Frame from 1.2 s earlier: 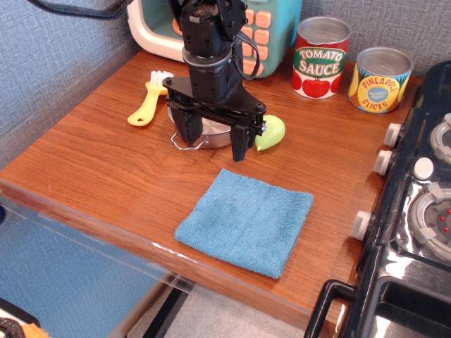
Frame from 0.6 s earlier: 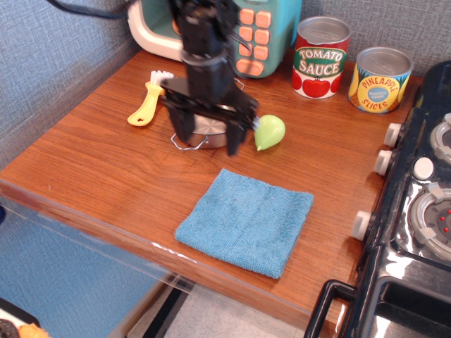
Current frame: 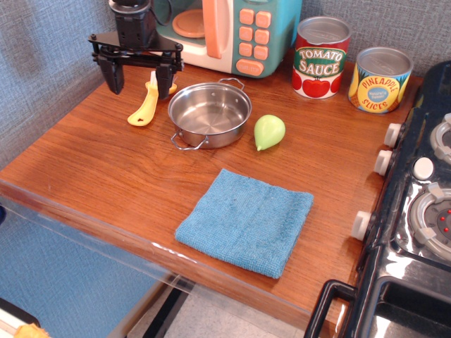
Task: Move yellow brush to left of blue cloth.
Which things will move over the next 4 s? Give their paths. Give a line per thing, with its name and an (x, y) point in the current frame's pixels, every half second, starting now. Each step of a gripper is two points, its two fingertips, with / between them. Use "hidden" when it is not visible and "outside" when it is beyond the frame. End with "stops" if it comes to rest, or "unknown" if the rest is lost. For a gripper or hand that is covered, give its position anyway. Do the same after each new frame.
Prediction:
yellow brush: (151, 98) (151, 98) (154, 98) (159, 97) (140, 82) (122, 121) (118, 175) (129, 175) (136, 175)
black robot gripper: (116, 93)/(163, 98) (115, 101)/(160, 106) (131, 105)/(164, 109) (147, 106)/(169, 110) (128, 90)/(149, 94) (109, 127)/(132, 131) (102, 180)/(130, 185) (107, 179)/(148, 187) (117, 163)/(164, 174)

